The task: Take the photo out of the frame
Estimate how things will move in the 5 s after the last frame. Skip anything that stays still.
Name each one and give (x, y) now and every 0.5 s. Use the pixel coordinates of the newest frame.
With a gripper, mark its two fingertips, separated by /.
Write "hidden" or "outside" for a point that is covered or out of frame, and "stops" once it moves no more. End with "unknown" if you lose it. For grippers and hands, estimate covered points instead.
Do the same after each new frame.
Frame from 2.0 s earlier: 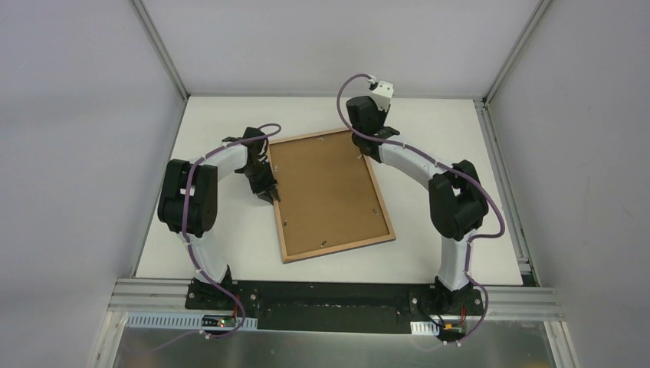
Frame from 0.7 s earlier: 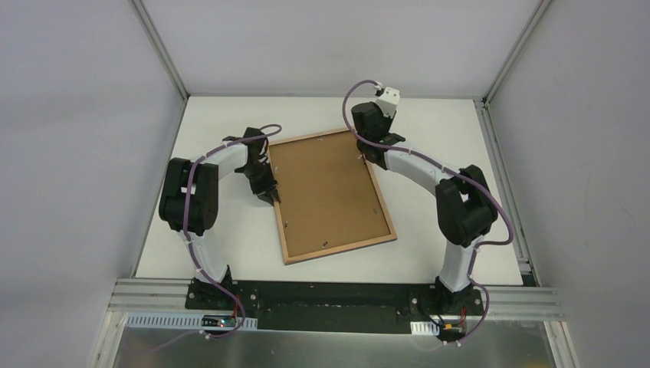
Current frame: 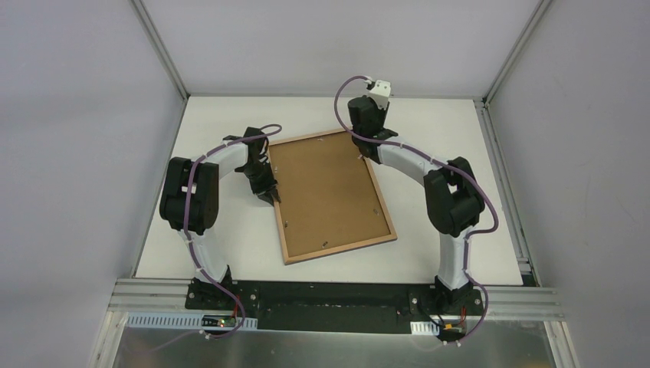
black and yellow screwdriver: (364, 141) (363, 140) (363, 140) (362, 144) (365, 181) (368, 197) (362, 199) (346, 210) (340, 214) (340, 215) (363, 202)
robot's left gripper: (273, 205)/(276, 204) (273, 205)/(276, 204) (273, 205)/(276, 204) (268, 209)/(281, 204) (325, 174)/(346, 172) (363, 201)/(379, 202) (365, 211)/(366, 211) (343, 223)/(344, 224) (341, 225)/(342, 226) (338, 227)/(339, 228) (321, 205)/(335, 214)
robot's right gripper: (370, 113)/(378, 115) (369, 109)/(377, 111) (368, 107)/(376, 109) (361, 115)/(369, 116) (362, 153)/(369, 157) (367, 175)/(372, 181) (361, 176)/(377, 190) (354, 190)/(367, 204) (344, 202)/(350, 211) (345, 207)/(349, 213) (357, 202)/(362, 206)

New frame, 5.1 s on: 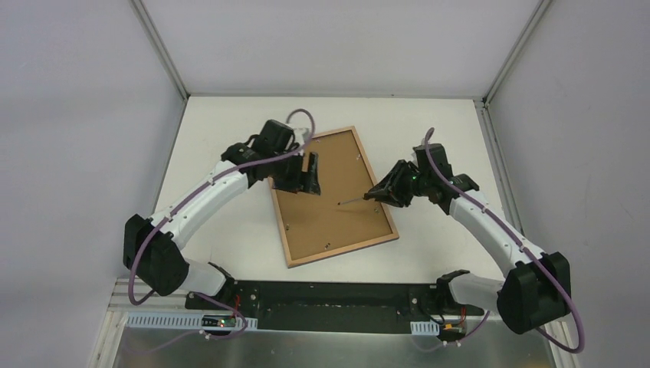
black and yellow screwdriver: (373, 197) (398, 163) (391, 152) (396, 143) (401, 133) (455, 165) (471, 195) stops
robot's left gripper: (298, 189)/(320, 191) (263, 201)/(281, 189) (271, 203)/(280, 198) (272, 203)/(277, 201) (266, 203)/(279, 196) (288, 195)/(305, 186) (302, 201)/(319, 193) (301, 197)/(318, 188) (303, 194)/(322, 185) (290, 198)/(312, 187) (257, 204)/(280, 189)
robot's right gripper: (369, 192)/(375, 198) (384, 161)/(390, 166) (381, 149)/(387, 154) (377, 145)/(383, 151) (387, 132)/(393, 137) (474, 179)/(472, 187) (482, 203)/(478, 210) (489, 198)/(482, 211) (485, 189)/(481, 214) (476, 181)/(485, 209) (358, 190)/(387, 198)

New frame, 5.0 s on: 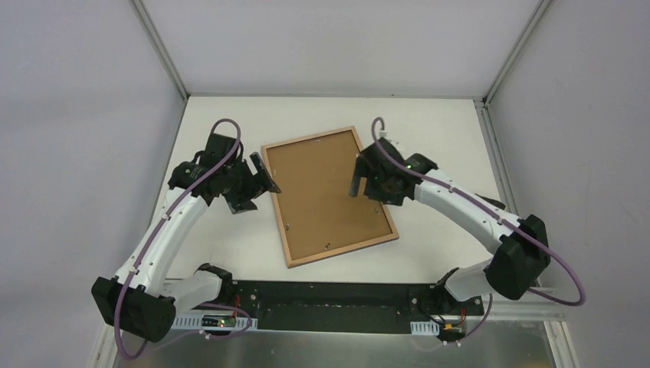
blue wooden picture frame: (325, 193) (325, 193) (325, 193) (325, 193) (325, 193) (325, 193) (325, 193) (328, 188) (332, 181) (330, 180) (327, 178)
brown backing board: (325, 193) (325, 193) (325, 193) (325, 193) (325, 193) (325, 193) (325, 193) (328, 188) (332, 181) stops
robot's left gripper: (256, 205)/(279, 190) (235, 233)/(257, 213) (226, 239)/(247, 217) (224, 238)/(246, 216) (222, 241)/(243, 219) (217, 250)/(239, 228) (218, 251)/(239, 229) (239, 250)/(258, 223) (267, 212)/(282, 187) (276, 202)/(292, 181) (286, 188)/(296, 175)
robot's right gripper: (354, 194)/(383, 200) (301, 238)/(320, 237) (277, 245)/(289, 243) (286, 245)/(293, 243) (285, 245)/(295, 243) (280, 241)/(289, 239) (283, 237)/(286, 236) (292, 239)/(296, 238) (290, 216)/(293, 217) (290, 212)/(293, 212) (286, 206)/(289, 207)

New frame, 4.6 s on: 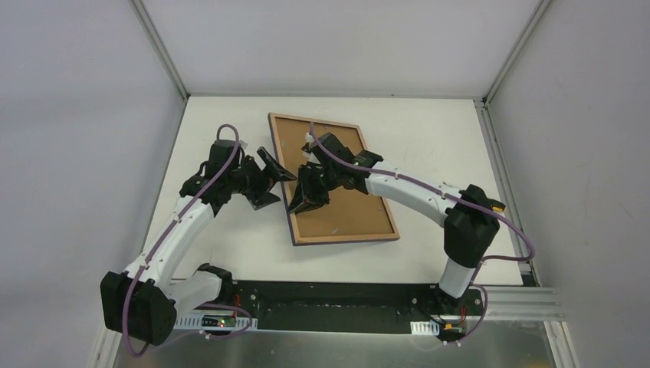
blue wooden picture frame: (330, 180) (326, 178) (320, 177) (306, 173) (295, 169) (294, 165) (294, 163) (297, 163) (295, 160) (289, 153) (292, 147)
brown backing board: (331, 180) (327, 178) (321, 177) (307, 173) (296, 169) (295, 165) (295, 163) (298, 163) (296, 160) (290, 153) (293, 148)
robot's left gripper: (279, 196)/(295, 176) (288, 184)/(293, 177) (285, 181)/(288, 177) (270, 175)/(274, 172) (263, 171)/(267, 167) (266, 170)/(270, 165) (269, 170)/(273, 165) (272, 170)/(275, 165) (260, 178)/(274, 160) (198, 164)/(223, 135) (195, 175)/(220, 147)
robot's right gripper: (289, 211)/(292, 212) (286, 205)/(289, 206) (285, 207)/(297, 210) (316, 232)/(339, 214) (280, 202)/(312, 187) (272, 211)/(297, 194) (280, 200)/(296, 186) (285, 194)/(292, 188) (286, 196)/(291, 192) (288, 187)/(294, 183) (315, 153)/(322, 152)

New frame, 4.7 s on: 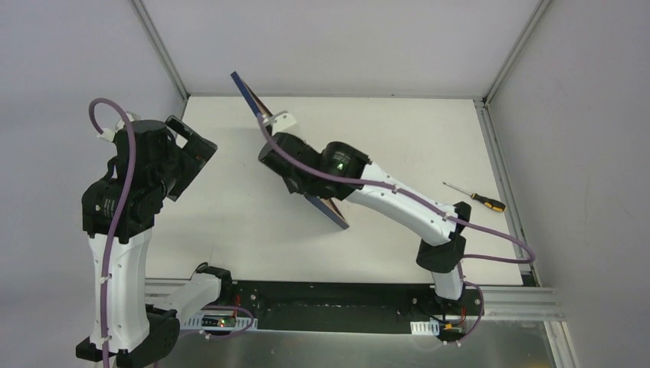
blue wooden picture frame: (291, 151) (292, 144) (292, 136) (292, 135) (294, 140) (296, 140) (297, 138) (299, 126) (342, 134) (373, 151) (393, 152)
brown backing board: (292, 152) (293, 146) stops
robot's left gripper: (189, 173)/(214, 144) (201, 177)/(226, 149) (211, 180)/(236, 153) (220, 195)/(245, 170) (226, 203)/(250, 178) (232, 210)/(256, 185) (233, 209)/(257, 185) (230, 208)/(254, 185) (230, 202)/(255, 179) (244, 198)/(269, 176) (253, 202)/(277, 180)
robot's right gripper: (292, 175)/(299, 171) (326, 145)/(333, 146) (324, 151)/(328, 154) (332, 161)/(336, 164) (332, 168)/(348, 174) (338, 176)/(349, 177) (341, 173)/(345, 173) (342, 160)/(347, 161) (389, 172)/(394, 174) (425, 189)/(430, 190) (445, 191)/(451, 191)

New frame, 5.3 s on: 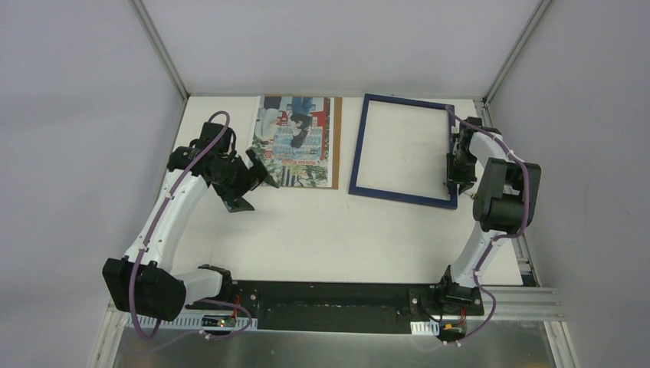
robot's left gripper: (254, 206)/(277, 185) (258, 201)/(281, 180) (258, 181)/(279, 161) (232, 164)/(250, 143) (237, 172)/(254, 153) (242, 172)/(258, 153) (237, 176)/(255, 158) (240, 176)/(257, 158) (241, 167)/(254, 152) (249, 160)/(253, 154) (256, 167)/(263, 157)
robot's right gripper: (451, 192)/(459, 193) (438, 166)/(468, 172) (336, 153)/(355, 168) (323, 172)/(326, 174) (325, 177)/(328, 179) (325, 176)/(327, 178) (325, 176)/(327, 178) (325, 176)/(327, 178) (324, 176)/(327, 178) (325, 175)/(329, 178) (321, 170)/(336, 179)

